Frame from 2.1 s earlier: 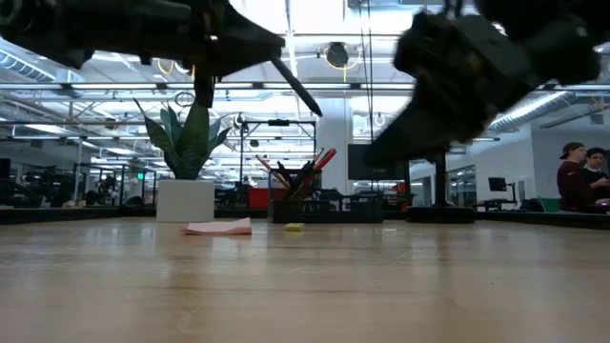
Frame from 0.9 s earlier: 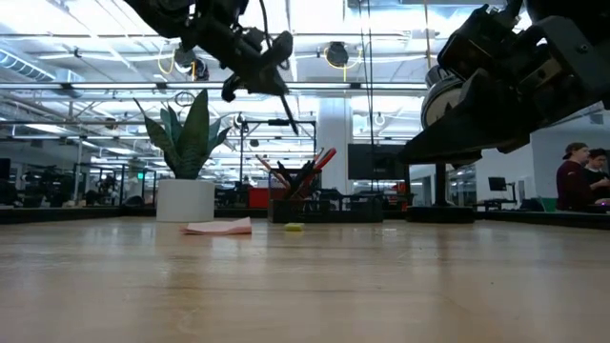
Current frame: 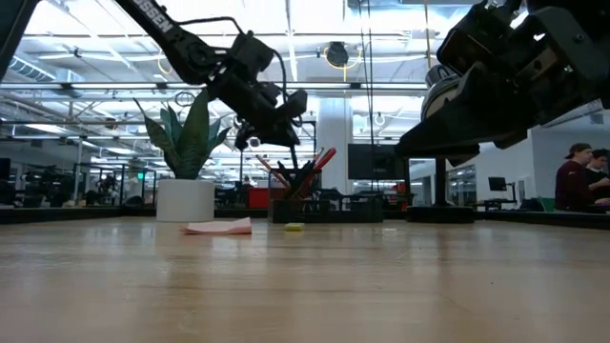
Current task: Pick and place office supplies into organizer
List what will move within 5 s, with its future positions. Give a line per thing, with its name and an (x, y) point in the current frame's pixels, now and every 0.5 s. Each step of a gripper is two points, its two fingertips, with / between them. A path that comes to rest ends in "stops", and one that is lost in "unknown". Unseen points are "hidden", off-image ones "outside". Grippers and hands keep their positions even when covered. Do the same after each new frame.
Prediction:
black pen: (295, 158) (295, 155) (278, 167) (278, 170) stops
robot's left gripper: (296, 148)/(298, 147) (299, 133)/(301, 132) (289, 139)/(291, 139) (290, 160)/(294, 159) (289, 154)/(304, 148) (292, 109)/(309, 95) (284, 41)/(293, 10) (262, 19)/outside (259, 19)/outside (276, 105)/(304, 79) (289, 157)/(326, 149)
robot's right gripper: (400, 143)/(395, 150) (402, 148)/(397, 154) (403, 149)/(398, 156) (403, 149)/(398, 156) (403, 150)/(398, 157) (402, 148)/(398, 156) (387, 137)/(382, 145) (325, 138)/(332, 151) (355, 192)/(355, 199) (452, 207)/(429, 221) (486, 165)/(453, 187)

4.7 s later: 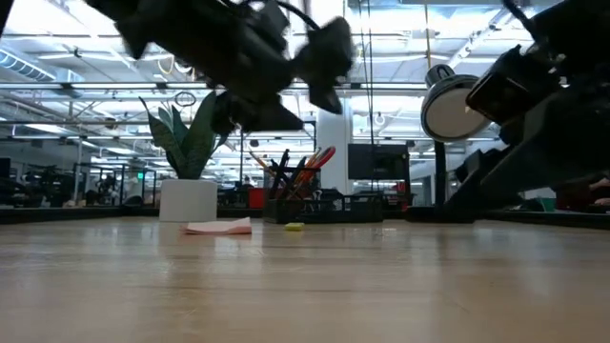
robot's left gripper: (302, 123)/(336, 107) (282, 169)/(317, 166) (282, 212)/(318, 207) (282, 224)/(319, 219) (284, 228)/(320, 222) (284, 228)/(320, 223) (277, 241)/(314, 233) (277, 244)/(313, 236) (268, 244)/(305, 242) (268, 244)/(290, 246) (279, 243)/(289, 244)
robot's right gripper: (478, 191)/(448, 209) (486, 166)/(454, 188) (479, 153)/(445, 175) stops

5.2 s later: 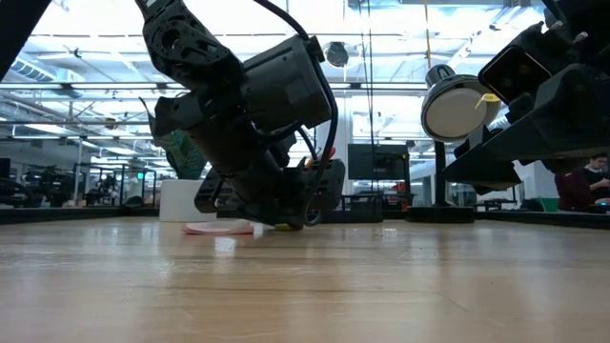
yellow eraser: (286, 227) (292, 222) (298, 218) (303, 193) (300, 184) (294, 188) (294, 200) (295, 209) stops
robot's left gripper: (280, 241)/(290, 242) (292, 221)/(302, 221) (295, 213)/(306, 212) (308, 178)/(317, 176) (303, 186)/(311, 185) (298, 188)/(306, 187) (291, 186)/(306, 185) (292, 179)/(316, 175) (263, 130)/(300, 105) (231, 144)/(287, 102) (280, 121)/(328, 70)
robot's right gripper: (480, 151)/(446, 173) (481, 155)/(446, 176) (480, 153)/(446, 175) (481, 155)/(447, 177) (481, 154)/(446, 175) (481, 156)/(447, 177) (481, 155)/(447, 177) (483, 162)/(449, 182) (503, 172)/(466, 195) (504, 153)/(465, 180) (501, 144)/(463, 174)

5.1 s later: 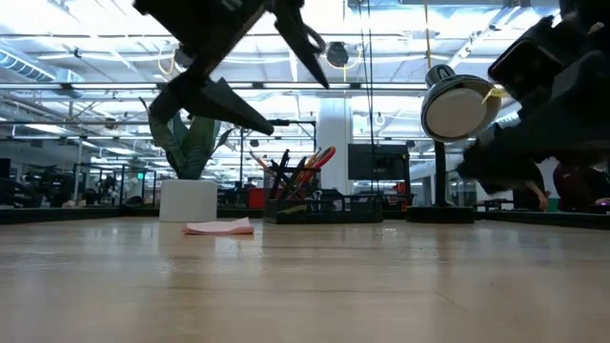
robot's left gripper: (278, 128)/(326, 81) (274, 138)/(321, 101) (235, 173)/(287, 143) (237, 175)/(291, 145) (215, 187)/(264, 169) (198, 192)/(235, 182) (192, 186)/(192, 204) (195, 200)/(186, 229) (198, 216)/(186, 244) (204, 226)/(197, 243) (202, 236)/(201, 236)
robot's right gripper: (496, 140)/(458, 167) (462, 106)/(445, 124) (456, 53)/(444, 71) (466, 56)/(452, 74) (468, 74)/(455, 95) (468, 71)/(454, 91) (469, 79)/(456, 102) (476, 89)/(462, 114) (475, 91)/(460, 115) (475, 91)/(460, 115) (475, 99)/(461, 122)

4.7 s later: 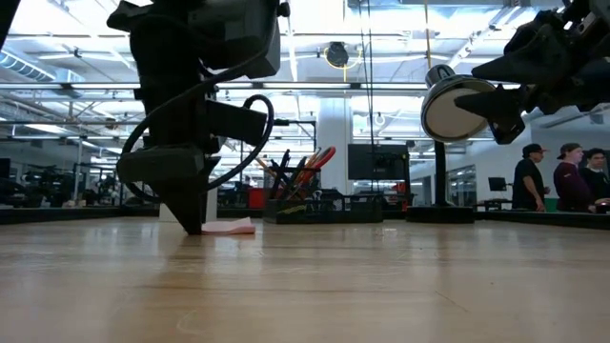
pink sticky note: (221, 227) (220, 219) (220, 211) (219, 213) (218, 227) (218, 227) (218, 227) (221, 226) (228, 224) (230, 227) (231, 230)
robot's left gripper: (204, 231)/(200, 240) (203, 232)/(203, 232) (210, 203)/(210, 203) (227, 184)/(227, 184) (232, 183)/(233, 186) (216, 210)/(219, 225) (222, 232)/(223, 244) (224, 248)/(225, 257) (239, 249)/(239, 249) (240, 244)/(240, 244) (240, 225)/(240, 225)
robot's right gripper: (475, 94)/(461, 118) (476, 102)/(461, 124) (475, 102)/(461, 125) (471, 125)/(463, 149) (482, 154)/(471, 177) (477, 155)/(466, 178) (474, 157)/(464, 179) (474, 157)/(464, 179) (470, 150)/(459, 172) (437, 165)/(424, 180) (356, 202)/(342, 190)

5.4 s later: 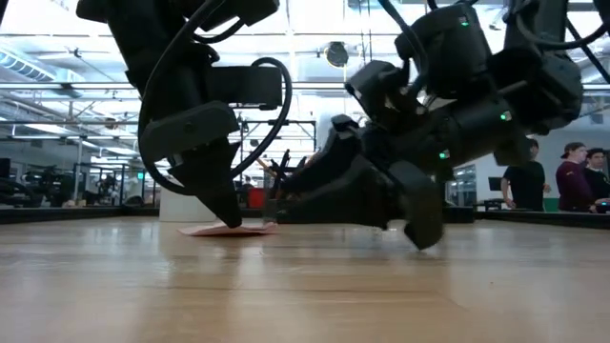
pink sticky note: (229, 230) (234, 229) (238, 224) (251, 219) (263, 214) (296, 195) (338, 161) (348, 153) (357, 168) (361, 173) (360, 171)
robot's left gripper: (239, 224)/(239, 224) (245, 222)/(245, 222) (251, 211)/(251, 211) (260, 192)/(260, 192) (269, 188)/(269, 188) (263, 186)/(269, 185) (279, 141)/(296, 140) (337, 87)/(340, 52) (230, 12)/outside (229, 40)/outside (242, 55)/(222, 21)
robot's right gripper: (293, 215)/(287, 193) (284, 221)/(279, 190) (307, 259)/(292, 225) (290, 240)/(281, 213) (283, 225)/(282, 224) (323, 220)/(323, 219) (341, 143)/(341, 143) (352, 149)/(352, 149) (359, 164)/(359, 164) (365, 173)/(365, 173) (357, 167)/(357, 167)

